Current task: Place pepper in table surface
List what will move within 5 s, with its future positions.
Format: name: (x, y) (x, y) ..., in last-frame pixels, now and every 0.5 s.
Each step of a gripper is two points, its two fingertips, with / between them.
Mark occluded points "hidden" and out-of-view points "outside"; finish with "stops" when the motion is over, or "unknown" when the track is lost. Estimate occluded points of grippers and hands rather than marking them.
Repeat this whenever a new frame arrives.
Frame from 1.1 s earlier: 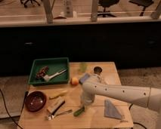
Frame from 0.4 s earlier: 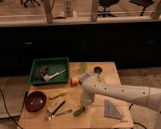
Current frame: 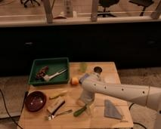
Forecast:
robot's right gripper: (90, 115)/(77, 102) (90, 113)/(77, 101) (91, 111)/(77, 99) stops

